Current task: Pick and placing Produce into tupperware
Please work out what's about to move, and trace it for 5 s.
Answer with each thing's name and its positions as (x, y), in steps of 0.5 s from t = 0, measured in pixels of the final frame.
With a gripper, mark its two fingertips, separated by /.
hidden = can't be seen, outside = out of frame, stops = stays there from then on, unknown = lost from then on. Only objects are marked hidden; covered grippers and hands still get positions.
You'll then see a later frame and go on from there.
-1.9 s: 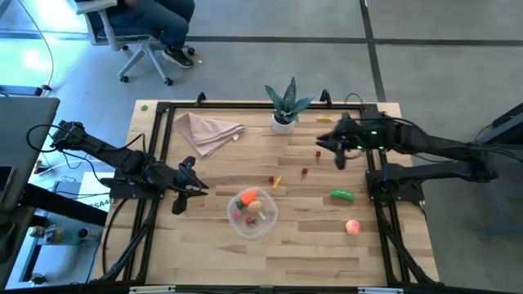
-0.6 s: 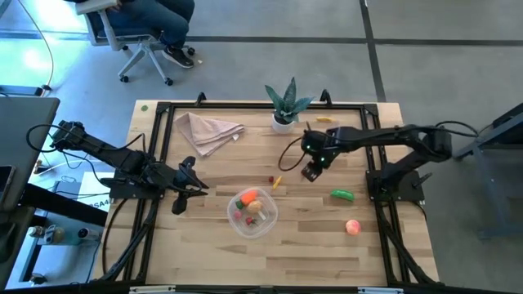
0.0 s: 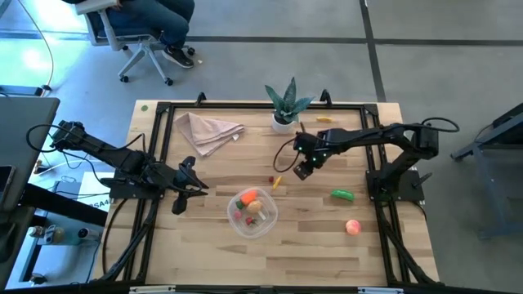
robot's right gripper: (303, 171)/(309, 166) (302, 170)/(310, 166) (299, 173)/(307, 169) (301, 175)/(308, 171) (302, 175)/(309, 172) (303, 176)/(309, 173) (304, 177)/(309, 174) (303, 176)/(308, 174) (304, 176)/(308, 174) (303, 177)/(306, 175) (280, 184)/(282, 180)

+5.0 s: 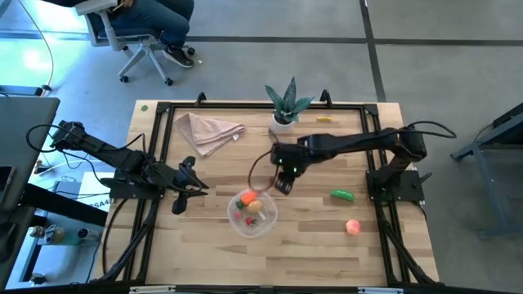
robot's right gripper: (280, 184)/(282, 180) (271, 208)/(271, 203) (262, 216)/(261, 211) (261, 217)/(260, 213) (262, 217)/(261, 213) (262, 218)/(261, 211) (262, 217)/(261, 210) (272, 196)/(270, 189) (284, 183)/(282, 177) (284, 175)/(282, 169) (282, 182)/(280, 176)

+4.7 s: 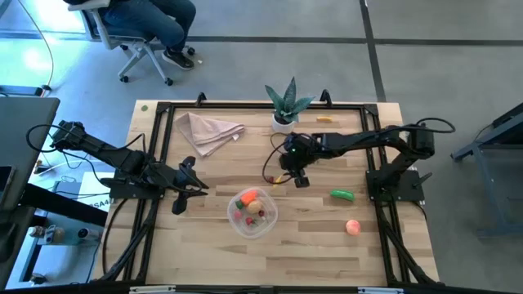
yellow toy fry: (277, 182) (272, 180) (268, 178) (266, 176) stops
dark red grape: (271, 179) (259, 177) (248, 175) stops
robot's right gripper: (283, 176)/(282, 170) (282, 185)/(279, 179) (281, 183)/(278, 177) (272, 176)/(270, 170) (269, 178)/(267, 172) (272, 178)/(271, 172) (273, 179)/(271, 173) (271, 179)/(270, 173) stops

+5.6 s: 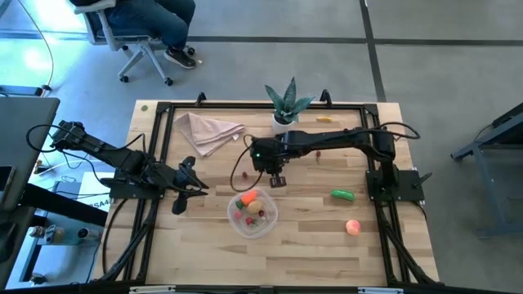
robot's right gripper: (267, 171)/(266, 170) (255, 209)/(255, 208) (258, 216)/(258, 215) (259, 219)/(258, 218) (258, 218)/(258, 217) (259, 218)/(257, 214) (255, 202)/(253, 197) (247, 175)/(246, 170) (254, 177)/(252, 174) (261, 175)/(259, 171) (252, 173)/(250, 165)

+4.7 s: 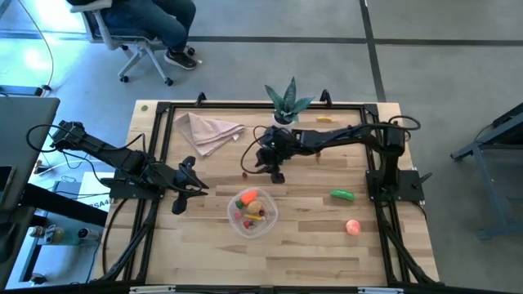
robot's right gripper: (256, 172)/(255, 167) (250, 174)/(248, 165) (248, 176)/(246, 167) (247, 178)/(245, 169) (246, 179)/(244, 169) (244, 180)/(243, 170) (245, 178)/(244, 172) (245, 177)/(244, 171) (244, 175)/(243, 172) (243, 170)/(242, 165) (248, 181)/(246, 176)

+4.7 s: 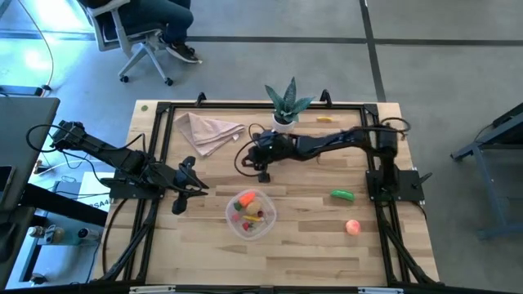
robot's right gripper: (243, 166)/(243, 162) (251, 198)/(249, 194) (255, 222)/(253, 218) (258, 222)/(256, 218) (258, 222)/(256, 218) (258, 223)/(256, 218) (258, 223)/(256, 217) (259, 213)/(257, 206) (275, 180)/(274, 172) (308, 157)/(310, 151) (313, 160)/(315, 154)

